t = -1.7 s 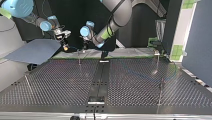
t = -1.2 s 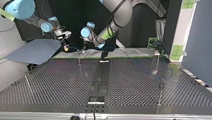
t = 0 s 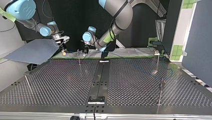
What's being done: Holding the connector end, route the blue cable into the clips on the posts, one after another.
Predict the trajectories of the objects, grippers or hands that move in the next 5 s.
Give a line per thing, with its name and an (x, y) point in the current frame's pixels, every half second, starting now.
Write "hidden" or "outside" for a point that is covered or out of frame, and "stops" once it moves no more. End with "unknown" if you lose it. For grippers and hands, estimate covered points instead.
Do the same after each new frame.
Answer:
blue cable: (131, 63) (130, 60) (129, 61) (129, 63) (128, 63) (128, 61) (127, 59) (127, 61) (127, 59) stops
robot's left gripper: (84, 55) (84, 59) (85, 62) (85, 62) (86, 60) (86, 58) (83, 53) (83, 47) (80, 48) stops
robot's right gripper: (65, 53) (64, 55) (64, 57) stops

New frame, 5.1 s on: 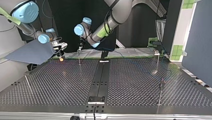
blue cable: (127, 60) (127, 60) (127, 60) (127, 60) (127, 60) (127, 60) (125, 60) (123, 61) (121, 61) (118, 60) (117, 60)
robot's left gripper: (80, 48) (79, 50) (77, 52) (77, 50) (80, 47) (83, 44) (89, 39) (95, 33) (102, 27) (105, 24) (105, 24)
robot's right gripper: (63, 58) (62, 58) (62, 58) (62, 58) (62, 58) (61, 57) (60, 56) (54, 55) (47, 60) (46, 63) (46, 63)

